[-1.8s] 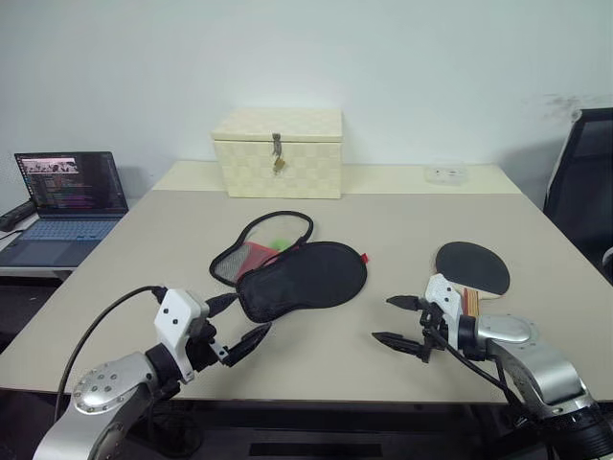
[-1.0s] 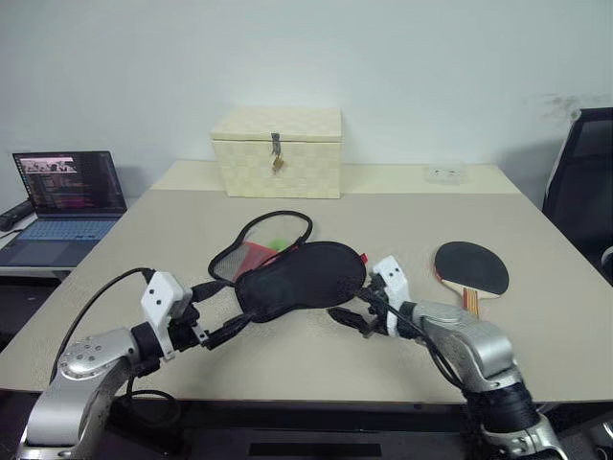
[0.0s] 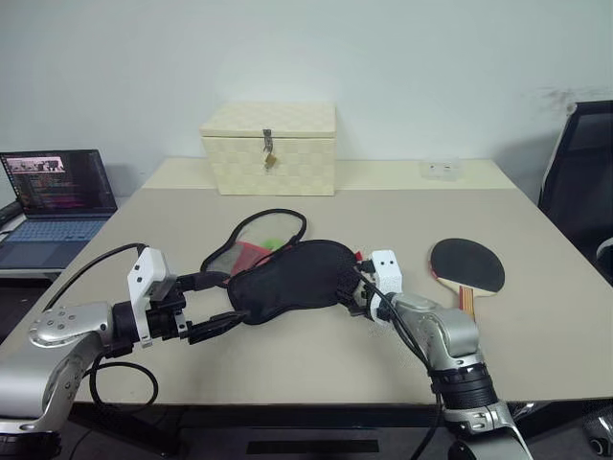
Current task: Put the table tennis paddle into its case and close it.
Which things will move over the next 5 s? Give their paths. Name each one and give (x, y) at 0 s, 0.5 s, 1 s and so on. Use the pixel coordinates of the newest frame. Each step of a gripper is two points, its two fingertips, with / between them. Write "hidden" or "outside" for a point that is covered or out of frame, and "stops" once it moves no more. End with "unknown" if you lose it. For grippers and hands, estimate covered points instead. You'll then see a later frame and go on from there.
black and red paddle case: (281, 264) (277, 265) (272, 265) (294, 269) (318, 273) (313, 274) (309, 274) (308, 274) (307, 274) (311, 273) (325, 272)
table tennis paddle: (467, 274) (462, 273) (458, 272) (460, 272) (454, 270) stops
green ring zipper pull: (273, 248) (268, 249) (265, 249) (270, 251) (280, 254) (286, 254) stops
left gripper: (231, 277)/(250, 313) (232, 276)/(252, 312) (234, 276)/(254, 311) (238, 274)/(257, 311) (244, 273)/(262, 309) (245, 272)/(263, 309) (248, 271)/(266, 307) (250, 270)/(267, 306) (252, 275)/(268, 312) (254, 279)/(270, 318) (257, 277)/(273, 315)
right gripper: (349, 270)/(336, 291) (328, 282)/(319, 289) (324, 292)/(320, 296) (355, 287)/(353, 292) (392, 268)/(391, 273) (389, 251)/(388, 255) (395, 259)/(378, 267) (388, 267)/(361, 287) (359, 273)/(336, 296) (353, 285)/(342, 295) (377, 287)/(374, 291)

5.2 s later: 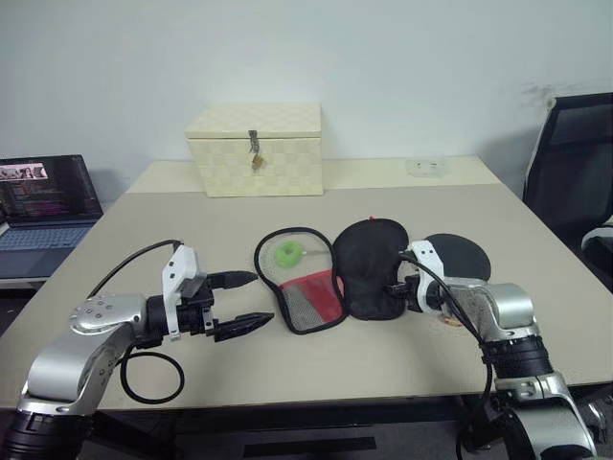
table tennis paddle: (455, 270) (455, 270) (455, 270) (454, 270) (446, 267) (434, 260) (368, 241) (371, 253) (373, 259) stops
left gripper: (259, 276)/(275, 314) (262, 278)/(278, 316) (271, 276)/(284, 316) (277, 274)/(291, 314) (275, 276)/(288, 315) (274, 277)/(286, 315) (273, 276)/(286, 314) (267, 269)/(282, 307) (263, 254)/(280, 291) (262, 254)/(278, 290) (227, 264)/(246, 287)
right gripper: (387, 286)/(384, 289) (405, 249)/(386, 274) (451, 248)/(433, 274) (449, 262)/(436, 288) (444, 268)/(437, 289) (433, 266)/(427, 285) (378, 259)/(372, 275) (377, 264)/(371, 283) (378, 269)/(372, 289) (372, 261)/(358, 284) (374, 253)/(351, 280)

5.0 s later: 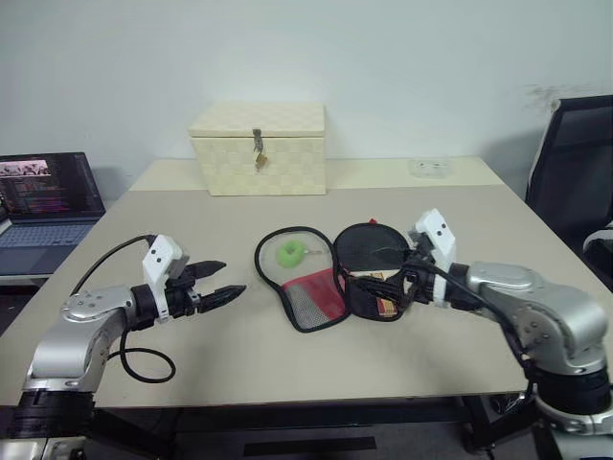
black and red paddle case: (333, 274) (335, 274) (344, 271) (370, 262) (371, 268) (377, 269) (373, 268) (372, 268) (367, 268) (362, 268) (359, 268)
left gripper: (227, 264)/(246, 287) (253, 280)/(254, 283) (296, 269)/(297, 273) (344, 219)/(345, 222) (322, 229)/(323, 232) (295, 246)/(296, 249) (290, 245)/(291, 248) (293, 254)/(294, 257) (284, 259)/(285, 262) (280, 260)/(281, 263) (279, 257)/(280, 260)
right gripper: (374, 253)/(351, 280) (378, 249)/(359, 282) (387, 248)/(368, 280) (416, 243)/(394, 271) (431, 249)/(403, 266) (424, 254)/(401, 276) (422, 253)/(400, 276) (426, 249)/(397, 274) (409, 256)/(385, 277) (403, 254)/(379, 276) (396, 253)/(369, 275)

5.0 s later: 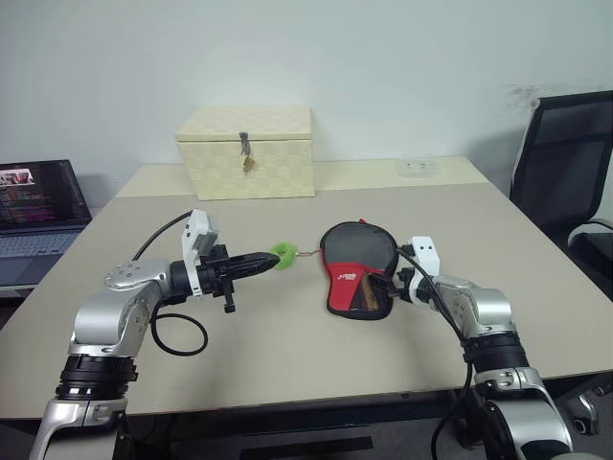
black and red paddle case: (359, 268) (358, 268) (339, 280) (315, 295) (313, 319) (313, 329) (313, 330) (319, 329) stops
table tennis paddle: (362, 261) (361, 261) (341, 272) (317, 287) (316, 308) (316, 316) (316, 317) (323, 316) stops
green ring zipper pull: (282, 256) (282, 256) (277, 256) (266, 258) (268, 264) (269, 266) (269, 266) (277, 264) (279, 264) stops
left gripper: (279, 257)/(280, 260) (279, 256)/(280, 259) (280, 273)/(281, 277) (284, 296)/(285, 300) (288, 302)/(289, 306) (289, 305)/(290, 309) (278, 299)/(279, 304) (245, 252)/(269, 270) (260, 256)/(276, 268) (275, 261)/(284, 266) (280, 260)/(284, 263)
right gripper: (396, 253)/(369, 275) (388, 262)/(370, 278) (362, 281)/(352, 291) (333, 303)/(330, 307) (331, 328)/(328, 333) (331, 338)/(329, 343) (340, 294)/(316, 321) (319, 282)/(294, 306) (320, 282)/(294, 305) (321, 283)/(293, 303) (313, 292)/(288, 321)

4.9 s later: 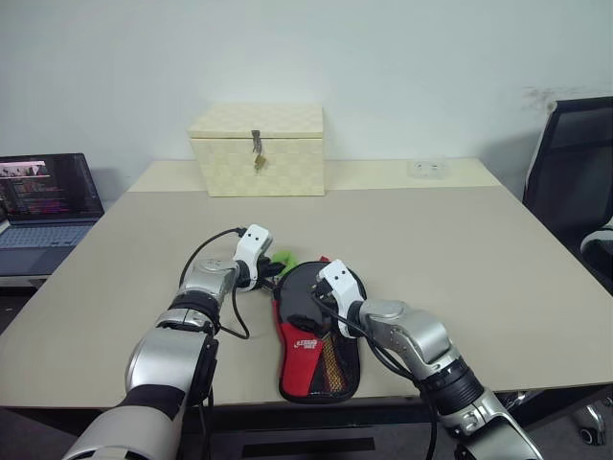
table tennis paddle: (322, 316) (322, 316) (325, 316) (324, 317) (324, 318) (324, 318) (325, 317) (327, 317) (328, 317) (329, 317) (334, 317)
green ring zipper pull: (282, 263) (279, 250) (325, 241) (358, 259) (391, 277) (375, 274) (370, 273) (370, 275) (373, 275) (387, 269) (398, 294)
left gripper: (281, 263)/(285, 265) (277, 249)/(281, 253) (324, 240)/(328, 243) (357, 259)/(361, 263) (391, 278)/(395, 283) (343, 238)/(358, 260) (324, 251)/(342, 273) (328, 273)/(342, 297) (331, 278)/(342, 305) (333, 280)/(344, 306) (340, 282)/(352, 308)
right gripper: (312, 289)/(286, 319) (317, 303)/(295, 330) (321, 321)/(295, 349) (320, 322)/(295, 351) (319, 324)/(295, 354) (334, 313)/(311, 342) (358, 292)/(338, 320) (370, 270)/(350, 294) (372, 261)/(356, 280) (385, 265)/(379, 273) (396, 297)/(392, 301)

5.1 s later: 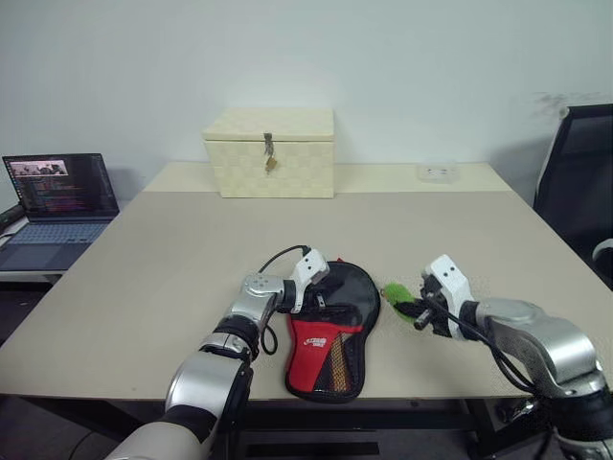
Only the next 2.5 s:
green ring zipper pull: (400, 301) (392, 356) (377, 414) (362, 418) (378, 435) (367, 416)
left gripper: (342, 283)/(353, 309) (348, 283)/(358, 310) (352, 279)/(365, 307) (364, 283)/(377, 308) (342, 275)/(356, 299) (287, 290)/(303, 315)
right gripper: (397, 305)/(394, 308) (391, 366)/(387, 373) (379, 428)/(374, 437) (361, 438)/(354, 445) (382, 325)/(368, 358) (375, 279)/(355, 293)

